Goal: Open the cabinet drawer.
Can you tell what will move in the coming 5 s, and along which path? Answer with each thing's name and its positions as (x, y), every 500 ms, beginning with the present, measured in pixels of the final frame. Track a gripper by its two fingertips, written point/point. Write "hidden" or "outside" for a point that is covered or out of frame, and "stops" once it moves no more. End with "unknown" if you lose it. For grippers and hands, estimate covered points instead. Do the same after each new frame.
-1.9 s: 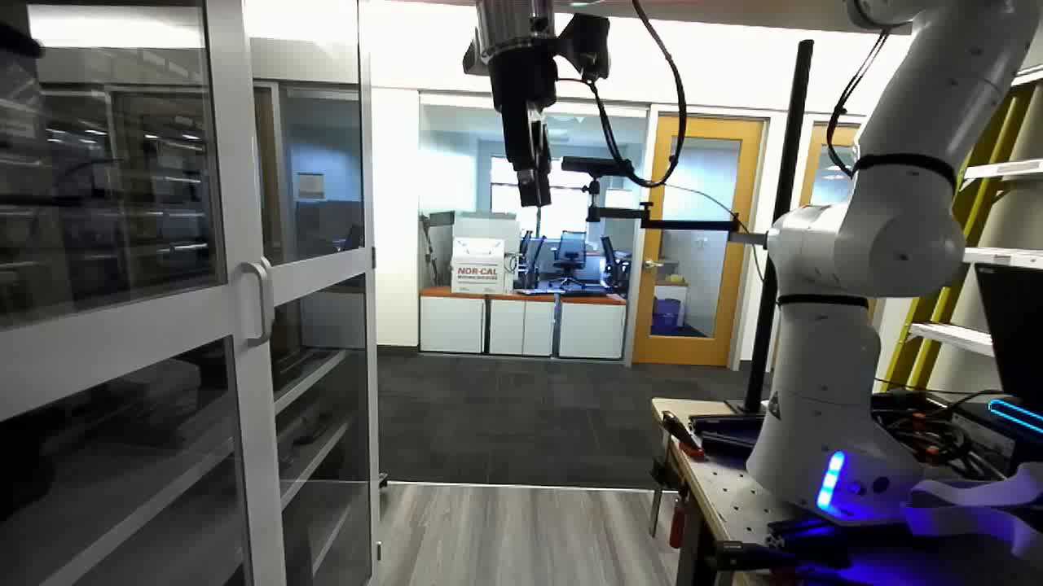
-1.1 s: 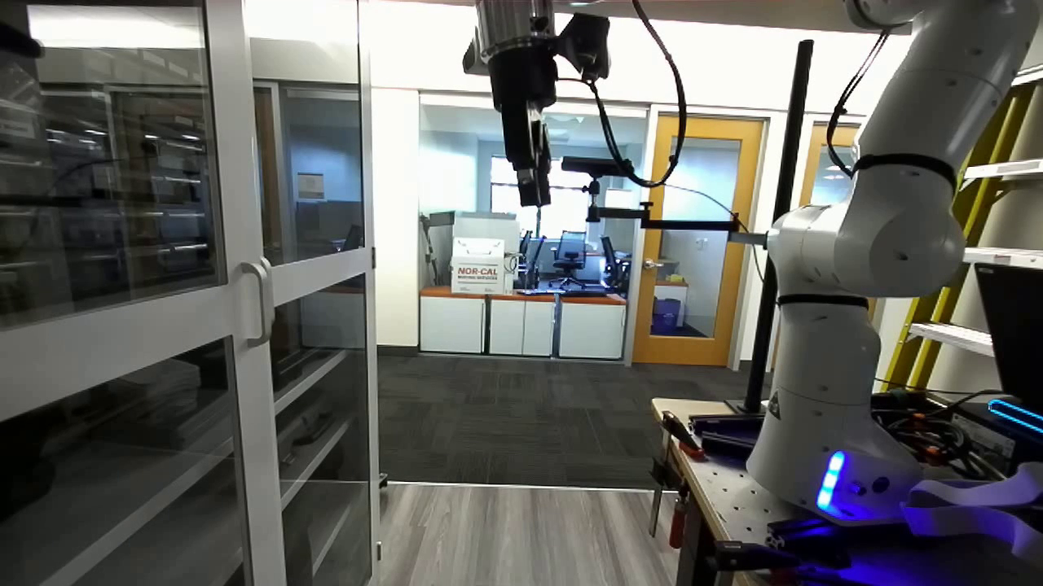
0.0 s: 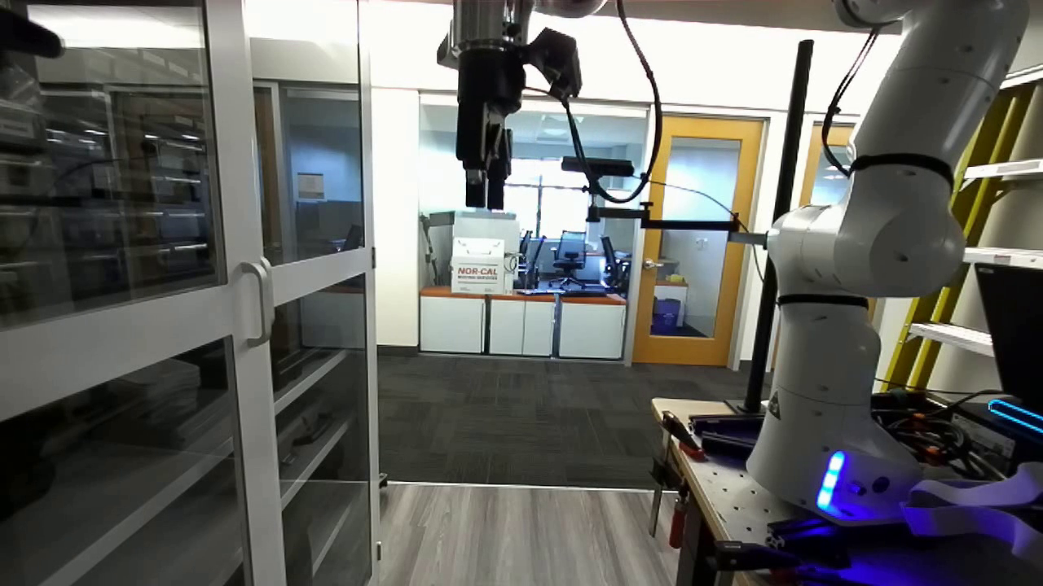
gripper: (493, 210)/(475, 207) (441, 230)/(419, 230) (407, 249)/(380, 250) (383, 267)/(356, 270) (382, 267)/(354, 271) (361, 277)/(335, 289) (335, 277)/(304, 290) (317, 286)/(281, 299) (292, 291)/(253, 304) (276, 295)/(251, 303) (265, 300)/(257, 303)

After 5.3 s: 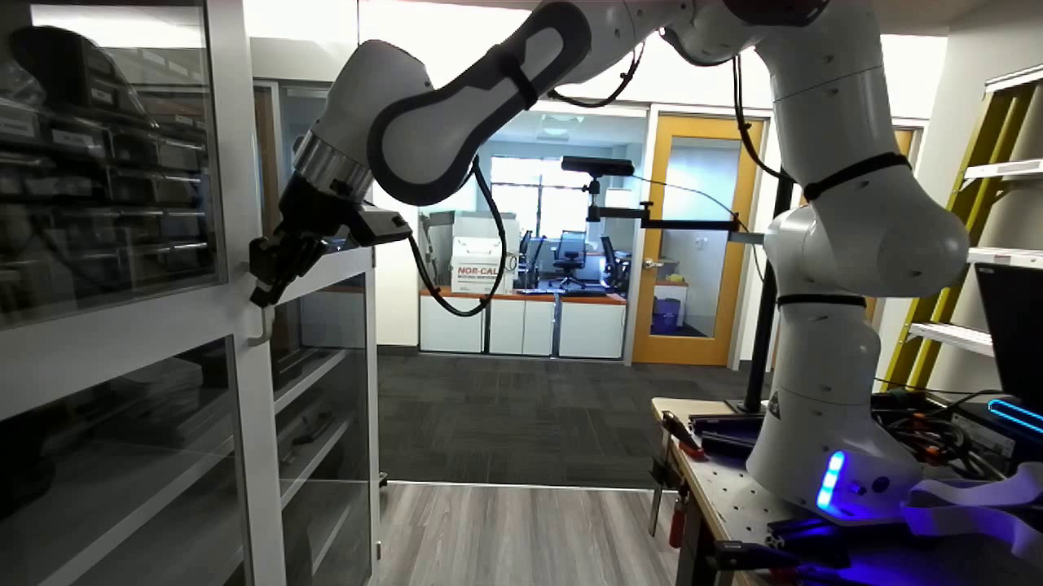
gray-framed glass cabinet door: (134, 304) (141, 306) (161, 309) (182, 312) (198, 314) (207, 315) stops
gripper: (266, 300)/(258, 303) (280, 301)/(271, 303) (316, 304)/(306, 307) (364, 311)/(354, 313) (397, 316)/(387, 319) (411, 318)/(402, 321) (428, 316)/(409, 326) (446, 279)/(410, 299) (471, 249)/(432, 265) (494, 220)/(473, 227) (508, 209)/(503, 215)

